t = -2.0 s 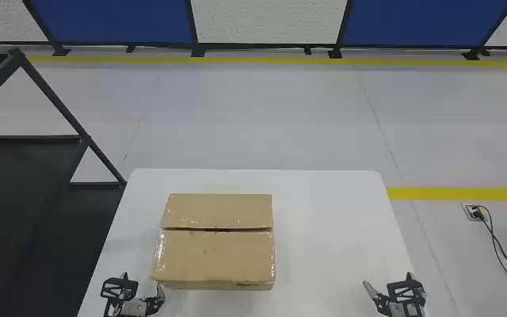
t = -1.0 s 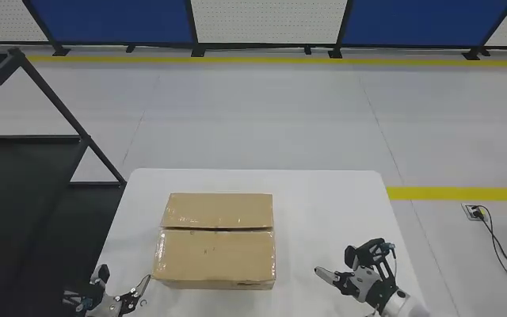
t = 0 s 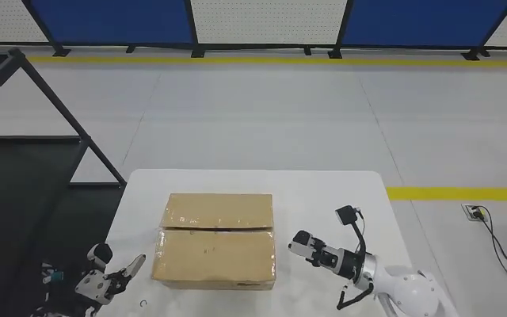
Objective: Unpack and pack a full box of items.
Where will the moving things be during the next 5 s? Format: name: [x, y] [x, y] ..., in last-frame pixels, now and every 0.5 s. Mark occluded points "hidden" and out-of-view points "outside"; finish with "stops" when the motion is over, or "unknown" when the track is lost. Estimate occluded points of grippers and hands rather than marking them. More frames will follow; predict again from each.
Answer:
brown cardboard box: [215, 242] [215, 242] [215, 244] [215, 251] stops
robot's right gripper: [297, 244] [281, 236] [278, 248] [275, 308] outside outside outside [266, 258] [273, 219] [276, 219] [266, 214]

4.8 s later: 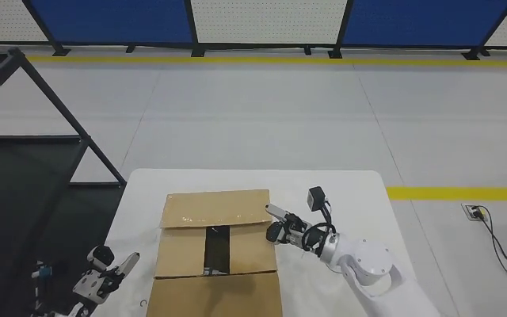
robot's left gripper: [117, 256] [113, 261] [113, 261] [111, 264] [106, 266] [106, 266] [105, 265] [99, 262] stops
robot's right gripper: [272, 221] [261, 188] [263, 184] [252, 160] [250, 164] [251, 173] [239, 164] [218, 201] [210, 215] [207, 222] [197, 226]

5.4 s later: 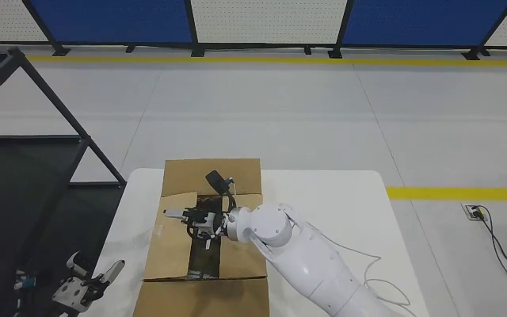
robot's left gripper: [99, 262] [100, 262] [125, 258] [134, 262] [143, 258] [105, 265] [98, 266] [94, 262] [81, 270] [74, 277] [93, 271]
robot's right gripper: [184, 220] [172, 214] [153, 211] [155, 207] [149, 208] [142, 222] [135, 234] [135, 241] [139, 248] [135, 241] [136, 241]

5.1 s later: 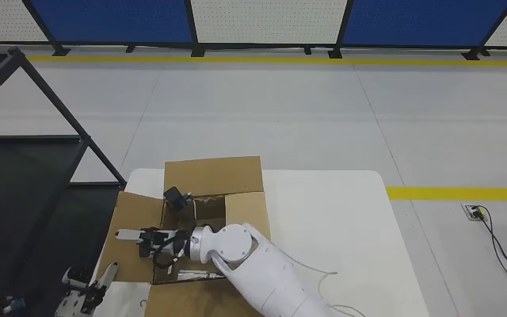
robot's left gripper: [94, 271] [103, 270] [113, 265] [117, 261] [97, 267] [99, 278] [103, 306] [147, 274] [164, 267] [197, 249] [206, 246]
robot's right gripper: [136, 240] [161, 216] [241, 212] [271, 224] [260, 233] [270, 226] [278, 229] [283, 231] [282, 232] [308, 233] [319, 240]

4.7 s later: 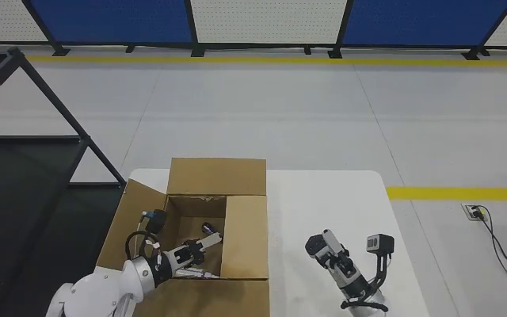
robot's left gripper: [206, 245] [216, 246] [230, 238] [234, 226] [260, 212] [291, 212] [287, 207] [223, 188] [123, 197] [124, 197] [55, 204]
robot's right gripper: [320, 240] [319, 238] [299, 244] [300, 243] [310, 259] [323, 268] [309, 243] [310, 246] [305, 248] [291, 242] [211, 229]

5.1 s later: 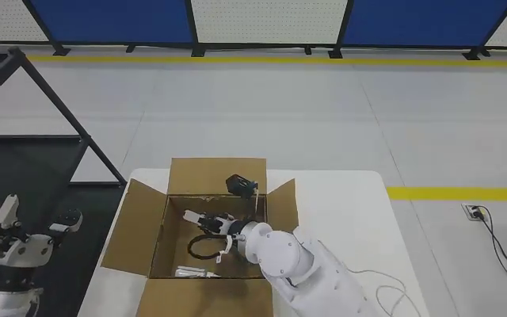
green-handled ratchet wrench: [228, 243] [228, 243] hidden hidden hidden [228, 243] [228, 243] [228, 243] [220, 239] [208, 226] [209, 221]
robot's left gripper: [45, 210] [45, 210] [38, 215] [35, 219] stops
robot's right gripper: [208, 219] [206, 221] [223, 234] [226, 236] [226, 237] [226, 240] [227, 241] [226, 244] [213, 235] [203, 227] [216, 222]

